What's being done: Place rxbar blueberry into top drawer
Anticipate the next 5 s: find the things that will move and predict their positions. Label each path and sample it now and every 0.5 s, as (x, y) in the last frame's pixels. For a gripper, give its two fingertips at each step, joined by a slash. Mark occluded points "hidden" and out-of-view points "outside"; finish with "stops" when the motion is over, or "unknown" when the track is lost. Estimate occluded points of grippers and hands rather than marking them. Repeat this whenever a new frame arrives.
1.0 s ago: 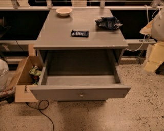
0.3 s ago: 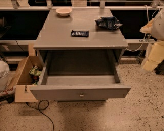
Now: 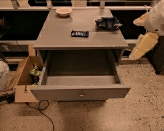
robot gripper: (131, 58)/(134, 22) (120, 46)/(124, 17) (106, 39)/(111, 15) (105, 38)/(110, 14) (99, 36)/(105, 14) (90, 34)/(97, 15) (83, 36)/(90, 18) (81, 36)/(88, 20) (78, 37)/(85, 21) (77, 39)/(83, 25) (76, 42)/(82, 28)

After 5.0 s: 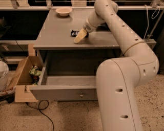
dark blue rxbar blueberry bar: (80, 34) (78, 35) (78, 30) (80, 25) (82, 27) (83, 31) (87, 40) (88, 53) (89, 67) (87, 70) (85, 71)
robot gripper: (76, 42)/(82, 28) (75, 40)/(79, 31) (78, 33)/(80, 28) (81, 29)/(82, 24) (84, 32)/(85, 25) (85, 35)/(86, 28) (88, 45)/(90, 37) (89, 58)/(91, 51) (90, 71)/(91, 65) (88, 74)/(89, 68) (84, 75)/(86, 69)

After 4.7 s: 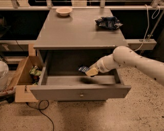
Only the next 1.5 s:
dark blue rxbar blueberry bar: (87, 71) (84, 72) (83, 73) (83, 74)
robot gripper: (87, 74)/(88, 69) (83, 75)/(85, 70) (81, 75)/(85, 69) (81, 75)/(87, 68)

